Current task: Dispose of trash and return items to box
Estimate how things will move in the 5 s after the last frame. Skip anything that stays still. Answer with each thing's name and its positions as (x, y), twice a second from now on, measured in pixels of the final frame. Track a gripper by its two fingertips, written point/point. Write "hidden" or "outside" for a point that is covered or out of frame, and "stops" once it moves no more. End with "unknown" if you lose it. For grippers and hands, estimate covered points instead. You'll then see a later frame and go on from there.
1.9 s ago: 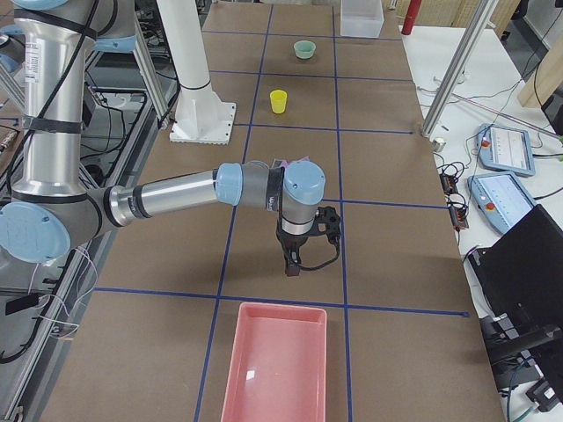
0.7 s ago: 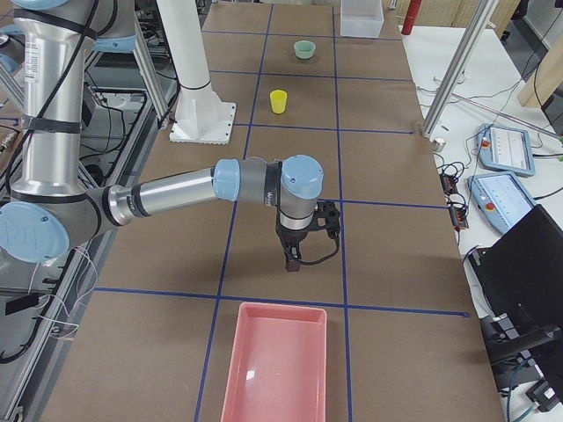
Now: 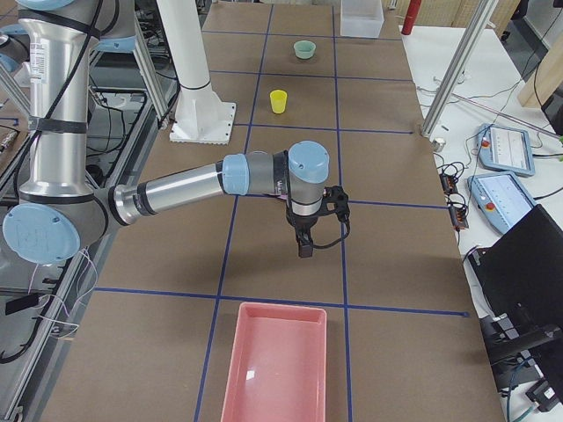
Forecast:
purple cloth: (291, 180) (291, 180) (291, 180) (291, 180) (291, 180) (292, 181) (296, 186) (294, 223) (288, 280) (283, 332) (283, 361)
robot's left gripper: outside outside outside outside outside outside outside outside outside outside (298, 20)/(296, 27)
robot's right gripper: (295, 227)/(301, 256) (300, 204)/(307, 229) (295, 193)/(299, 215) (292, 178)/(295, 197) (290, 172)/(292, 188) (290, 181)/(291, 188) (295, 180)/(295, 181) (293, 207)/(293, 208) (285, 261)/(285, 263) (283, 329)/(283, 330) (271, 354)/(272, 366)

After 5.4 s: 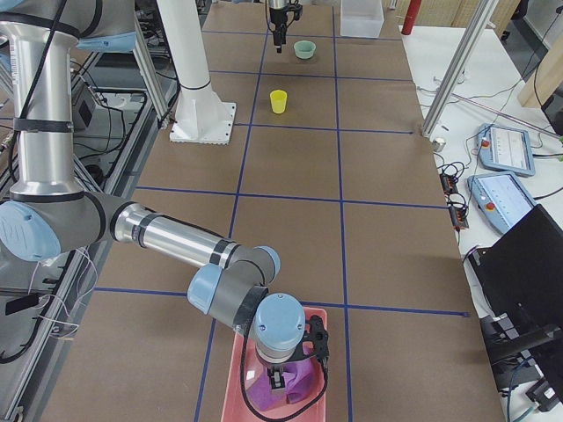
yellow cup: (278, 101) (278, 101) (278, 101) (278, 101) (277, 101) (286, 83) (302, 53) (325, 28) (351, 8) (349, 3) (348, 2)
robot's left gripper: (284, 44)/(280, 53) (280, 63)/(275, 71) (285, 78)/(280, 88) (286, 85)/(281, 95) (281, 92)/(278, 97) (278, 91)/(278, 92) (297, 54)/(297, 54) (327, 16)/(327, 16) (352, 3)/(352, 3) outside outside
robot's right gripper: (269, 342)/(274, 379) (270, 340)/(274, 380) (265, 341)/(269, 380) (259, 342)/(262, 381) (258, 342)/(261, 382) (258, 342)/(261, 382) (260, 342)/(263, 382) (262, 340)/(266, 380) (261, 335)/(264, 375) stops

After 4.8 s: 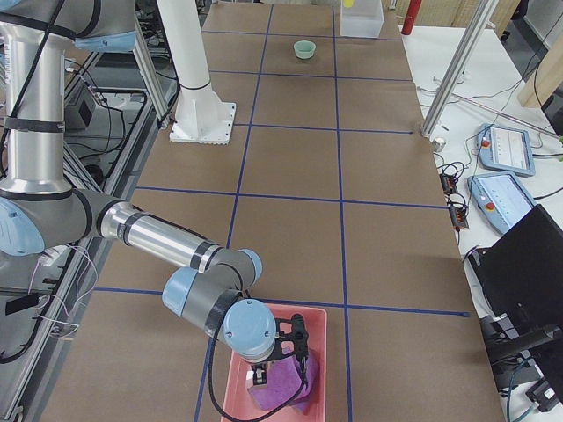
yellow cup: (347, 1) (350, 5) (353, 9) stops
pale green bowl: (304, 49) (304, 49) (304, 49) (304, 49) (304, 49) (304, 49) (304, 49) (304, 49) (306, 49) (311, 46) (336, 22)
robot's left gripper: outside outside outside outside/(346, 2) outside/(352, 2) (345, 19)/(345, 22) (315, 37)/(314, 41) (309, 43)/(307, 48) (308, 48)/(307, 50) (308, 46)/(308, 46) (335, 21)/(335, 21)

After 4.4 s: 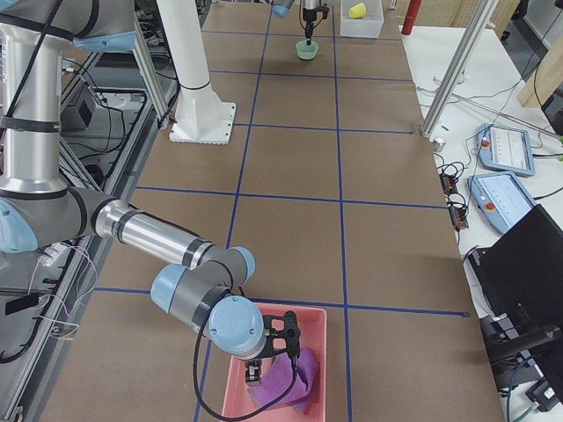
pale green bowl: (307, 49) (332, 26) (356, 4) (359, 4) (356, 11) (355, 17) stops
robot's left gripper: (307, 48)/(307, 48) (330, 26)/(330, 26) (354, 1)/(354, 2) (355, 1)/(355, 2) (355, 2)/(355, 2) (354, 3)/(355, 5) outside/(364, 1) (345, 6)/(347, 10) (315, 6)/(315, 11) stops
robot's right gripper: (255, 330)/(257, 370) (255, 330)/(257, 369) (252, 330)/(254, 369) (253, 330)/(254, 369) (253, 330)/(254, 369) (253, 330)/(254, 369) (255, 327)/(257, 366) (257, 326)/(259, 365) (271, 316)/(271, 356) (295, 265)/(295, 300) (301, 223)/(299, 253)

